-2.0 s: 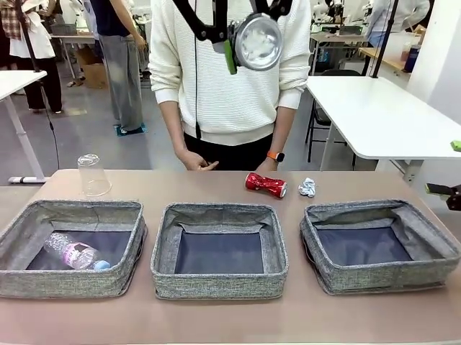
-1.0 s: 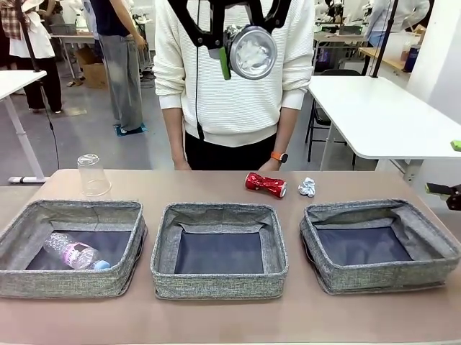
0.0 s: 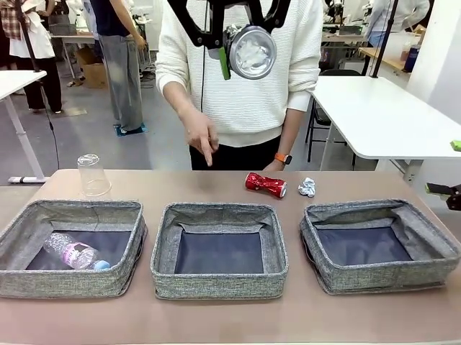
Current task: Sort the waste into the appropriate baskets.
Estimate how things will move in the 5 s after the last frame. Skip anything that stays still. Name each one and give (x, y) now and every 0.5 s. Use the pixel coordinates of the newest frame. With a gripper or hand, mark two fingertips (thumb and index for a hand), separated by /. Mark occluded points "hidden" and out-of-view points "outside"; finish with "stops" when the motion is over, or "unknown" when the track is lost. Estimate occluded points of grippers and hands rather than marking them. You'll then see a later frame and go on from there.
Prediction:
crushed black soda can: (249, 50) (249, 50) (242, 120) (233, 208) (223, 237) (222, 248) (223, 260) stops
hand on the left: (217, 147)/(210, 165) (225, 161)/(213, 181) outside outside outside outside outside (187, 161)/(184, 170) (174, 167)/(172, 176) (166, 171)/(163, 180) (168, 171)/(165, 180)
hand on the right: (262, 172)/(264, 181) (266, 172)/(268, 181) (263, 172)/(266, 181) (259, 172)/(262, 181) (257, 172)/(260, 181) (256, 172)/(259, 180) (255, 172)/(258, 180) (247, 171)/(251, 180) (243, 171)/(247, 179) stops
robot's left gripper: (262, 65)/(233, 71) (262, 65)/(233, 71) (262, 67)/(233, 73) (254, 216)/(232, 218) (224, 232)/(207, 236) (241, 228)/(204, 239) (244, 214)/(204, 227) (292, 194)/(247, 211) (169, 102)/(154, 150) outside outside

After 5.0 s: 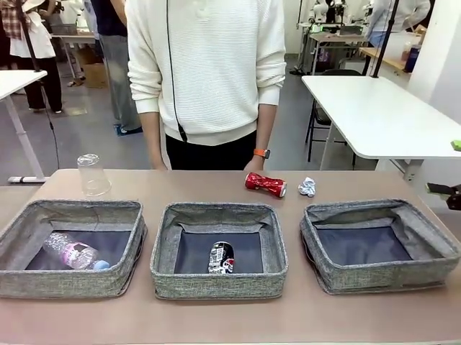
hand on the left: (168, 171)/(165, 180) (181, 171)/(178, 180) stops
hand on the right: (243, 171)/(248, 180) (250, 171)/(253, 180) (253, 163)/(253, 173) (256, 153)/(259, 169) (258, 145)/(264, 166) (259, 144)/(267, 165) (256, 143)/(264, 165) stops
robot's right gripper: (426, 186)/(449, 146) (426, 186)/(449, 146) (426, 186)/(449, 146) (426, 186)/(449, 146) (426, 186)/(449, 146) (358, 182)/(357, 150) (291, 172)/(273, 162) (298, 170)/(280, 166) (295, 165)/(281, 176) (273, 174)/(262, 184) (269, 179)/(259, 188)

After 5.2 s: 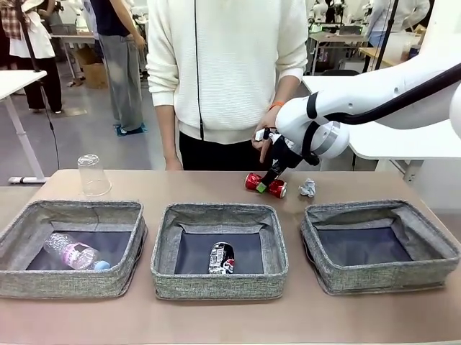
crushed red soda can: (266, 185) (267, 184) (268, 183) (276, 175) (295, 152) (310, 149) (277, 134) (275, 133) (274, 131) (255, 98) (219, 56)
hand on the left: (182, 170)/(179, 180) (183, 170)/(179, 180) (183, 170)/(179, 180) (181, 170)/(177, 180) (176, 170)/(172, 180) (170, 170)/(166, 180) (172, 170)/(169, 180) (181, 170)/(177, 180) (189, 170)/(185, 180) (192, 170)/(188, 179) (193, 169)/(189, 179)
hand on the right: (254, 142)/(261, 163) (254, 143)/(261, 163) (253, 143)/(260, 163) (252, 144)/(258, 163) (251, 149)/(256, 166) (256, 170)/(262, 178) (255, 170)/(260, 180) (259, 171)/(264, 180) (264, 171)/(268, 180) stops
robot's right gripper: (266, 183)/(261, 187) (266, 186)/(264, 188) (267, 188)/(264, 191) (267, 189)/(267, 189) (294, 167)/(294, 167) (300, 172)/(300, 172) (270, 161)/(270, 161) (267, 157)/(267, 157) (265, 155)/(265, 155) (246, 124)/(246, 124) (201, 79)/(201, 79)

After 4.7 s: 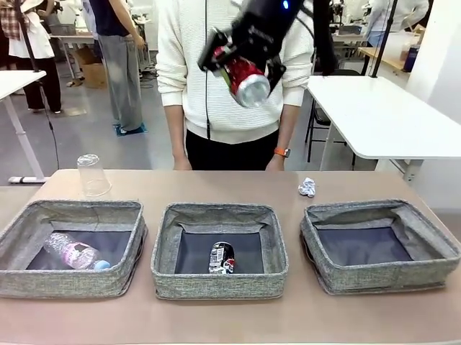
crushed red soda can: (242, 77) (203, 42) (209, 42) (222, 53) (228, 59) stops
hand on the right: (266, 170)/(270, 179) (264, 170)/(269, 178) (264, 170)/(269, 179) (265, 171)/(269, 180) (263, 170)/(267, 179) (262, 170)/(267, 179) (255, 159)/(254, 171) (247, 146)/(238, 160) (233, 143)/(227, 163) (218, 147)/(221, 172) (218, 146)/(221, 170)
robot's right gripper: (227, 101)/(227, 101) (196, 72)/(196, 72) (204, 71)/(204, 71) (221, 88)/(221, 88) (225, 91)/(225, 91) stops

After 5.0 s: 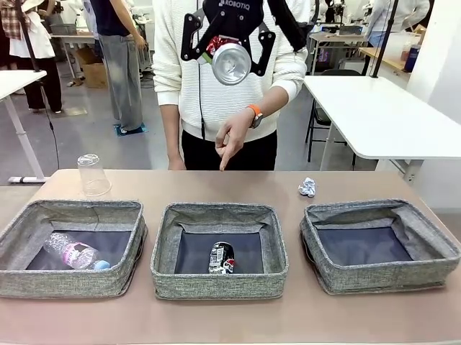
crushed black soda can: (222, 260) (222, 260) (222, 260) (222, 260) (212, 259) (207, 259) stops
crushed red soda can: (228, 60) (225, 196) (231, 222) (228, 218) (245, 238) (252, 246) stops
hand on the left: (185, 169)/(181, 179) (184, 169)/(180, 179) (185, 169)/(181, 179) (184, 169)/(180, 179) (182, 169)/(178, 179) (176, 170)/(172, 180) (170, 171)/(166, 181) (171, 171)/(167, 181) (171, 171)/(167, 180) (179, 169)/(175, 179) (184, 165)/(184, 174)
hand on the right: (218, 146)/(221, 170) outside outside outside outside (243, 169)/(249, 178) (250, 170)/(255, 178) (256, 171)/(260, 181) (253, 171)/(258, 180) (256, 171)/(261, 180) (262, 171)/(267, 180)
robot's right gripper: (225, 92)/(225, 92) (224, 205)/(224, 205) (231, 227)/(227, 226) (239, 224)/(221, 222) (251, 218)/(217, 215) (251, 212)/(211, 206) (295, 143)/(266, 99) (405, 173)/(414, 117) (414, 173)/(427, 119) stops

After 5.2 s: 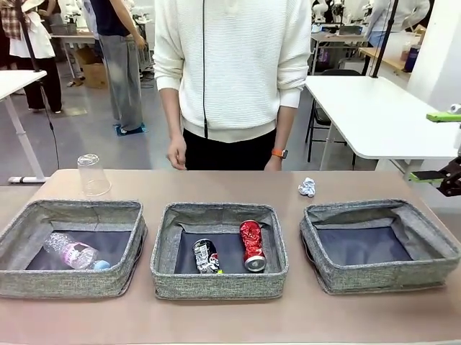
hand on the left: (184, 162)/(186, 170) (150, 150)/(135, 153) (129, 143)/(105, 144) (128, 144)/(103, 145) (128, 145)/(103, 147) (128, 146)/(104, 149) (131, 147)/(107, 150) stops
robot's left gripper: outside outside outside outside (14, 82)/(12, 117) (32, 81)/(22, 105) (46, 108)/(33, 122) (44, 122)/(23, 124) (57, 141)/(42, 137) (48, 166)/(47, 157) (50, 170)/(53, 160)

